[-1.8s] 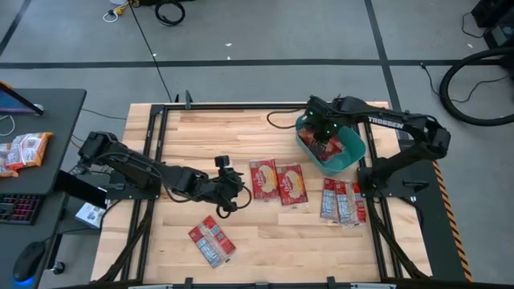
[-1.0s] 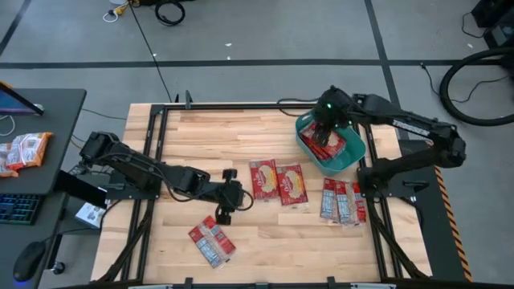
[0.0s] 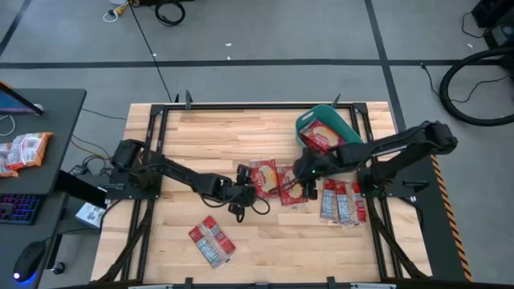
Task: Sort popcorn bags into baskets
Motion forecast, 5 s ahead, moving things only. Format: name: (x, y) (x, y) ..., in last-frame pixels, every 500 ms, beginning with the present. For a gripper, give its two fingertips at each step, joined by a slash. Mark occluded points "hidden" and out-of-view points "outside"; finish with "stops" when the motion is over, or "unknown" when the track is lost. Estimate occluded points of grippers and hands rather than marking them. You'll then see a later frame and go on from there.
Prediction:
red popcorn bag, logo side up: (264, 180) (264, 180) (264, 180) (264, 180) (264, 180) (267, 180) (271, 180) (277, 178) (296, 161) (315, 143) (321, 138)
robot's left gripper: (254, 183)/(252, 192) (257, 183)/(252, 190) (257, 193)/(252, 201) (255, 196)/(249, 203) (256, 183)/(249, 188) (259, 178)/(252, 182) (257, 183)/(256, 183) (266, 181)/(266, 181) (289, 163)/(289, 163) (308, 147)/(308, 147) (317, 140)/(316, 145)
robot's right gripper: (295, 183)/(295, 175) (288, 190)/(288, 182) (283, 185)/(283, 176) (288, 185)/(288, 177) (287, 185)/(287, 176) (287, 189)/(286, 181) (287, 195)/(287, 186) (300, 179)/(301, 170) (304, 167)/(306, 157) (305, 159)/(307, 149) (304, 160)/(307, 150)

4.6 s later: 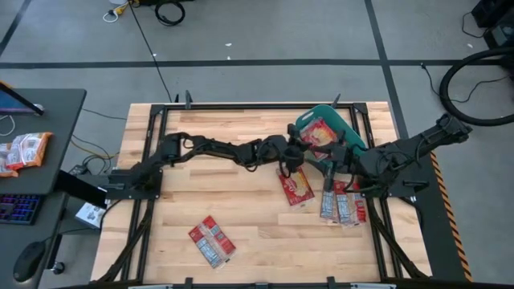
red popcorn bag, logo side up: (295, 186) (296, 186) (296, 186) (297, 185) (300, 184) (296, 181) (294, 176) (299, 160) (319, 143) (324, 140) (324, 141)
robot's left gripper: (312, 145)/(312, 145) (316, 140)/(315, 148) (299, 175)/(294, 182) (290, 185)/(282, 191) (290, 184)/(283, 189) (290, 184)/(285, 188) (285, 180)/(284, 180) (290, 162)/(290, 163) (313, 147)/(313, 148) (318, 145)/(318, 147) (319, 144)/(319, 146)

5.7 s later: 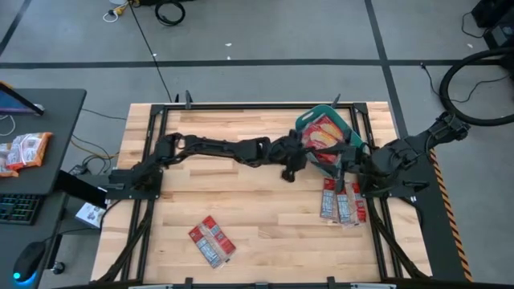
red popcorn bag, instructions side up: (212, 242) (212, 242) (212, 242) (212, 242) (212, 242) (212, 242) (216, 238) (231, 219) (247, 201) (267, 178) (294, 149)
robot's left gripper: (310, 152)/(308, 161) (269, 175)/(267, 181) (238, 197)/(237, 202) (214, 221)/(214, 227) (208, 232)/(209, 237) (211, 232)/(211, 239) (214, 235)/(211, 246) (214, 237)/(214, 237) (240, 213)/(240, 213) (268, 172)/(268, 172) (294, 146)/(294, 146)
robot's right gripper: (312, 162)/(314, 152) (313, 164)/(315, 154) (300, 167)/(303, 158) (304, 145)/(308, 138) (315, 133)/(320, 127) (313, 129)/(318, 123) (299, 143)/(303, 135) (298, 146)/(301, 139) (298, 157)/(300, 149) (302, 159)/(305, 150) (314, 156)/(315, 146)

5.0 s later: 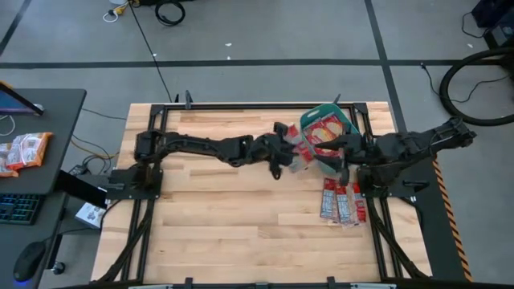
red popcorn bag, instructions side up: (294, 149) (308, 142) (322, 135) (324, 138) (324, 141) (324, 142) (324, 142) (324, 142) (325, 143) (331, 138) (332, 135)
robot's left gripper: (294, 146)/(294, 146) (311, 133)/(311, 133) (326, 127)/(326, 128) (323, 131)/(324, 140) (298, 160)/(298, 162) (262, 174)/(261, 175) (262, 175)/(261, 176) (253, 182)/(253, 182) (240, 170)/(240, 171) (232, 159)/(232, 160) (237, 170)/(237, 170)
robot's right gripper: (314, 156)/(315, 146) (316, 155)/(317, 145) (315, 157)/(315, 146) (314, 162)/(314, 152) (315, 168)/(315, 158) (314, 164)/(315, 154) (303, 171)/(304, 161) (301, 160)/(303, 151) (309, 151)/(313, 144) (317, 131)/(323, 126) (298, 148)/(303, 143)

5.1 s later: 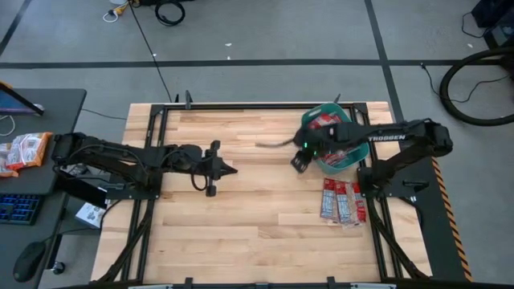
red popcorn bag, instructions side up: (337, 201) (337, 201) (337, 201) (337, 201) (338, 200) (330, 197) (310, 179) (307, 150) (325, 136) (335, 135) (336, 136)
red popcorn bag, instructions side up: (350, 203) (350, 203) (350, 203) (350, 203) (351, 202) (345, 201) (335, 199) stops
robot's right gripper: (297, 158)/(302, 153) (311, 198)/(318, 194) (332, 209)/(339, 205) (336, 209)/(345, 204) (349, 208)/(356, 204) (345, 204)/(346, 203) (307, 184)/(308, 183) (304, 148)/(305, 147) (327, 134)/(328, 133) (343, 135)/(346, 133) (320, 132)/(330, 126)

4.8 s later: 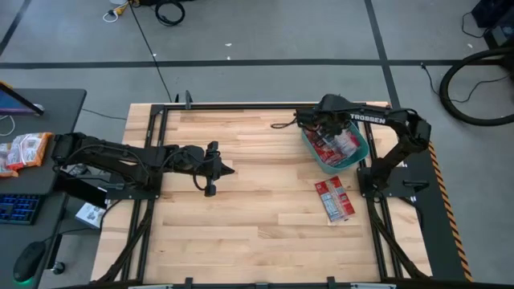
red popcorn bag, instructions side up: (335, 199) (335, 199) (335, 199) (335, 199) (335, 199) (334, 200) (326, 202) (313, 166) (320, 139) (327, 137) (331, 137)
robot's right gripper: (334, 135)/(341, 129) (296, 156)/(304, 150) (305, 199)/(314, 194) (327, 210)/(337, 204) (339, 207)/(348, 203) (337, 210)/(342, 208) (336, 209)/(336, 209) (321, 180)/(321, 180) (334, 145)/(334, 145) (342, 141)/(342, 140) (341, 138)/(347, 135)

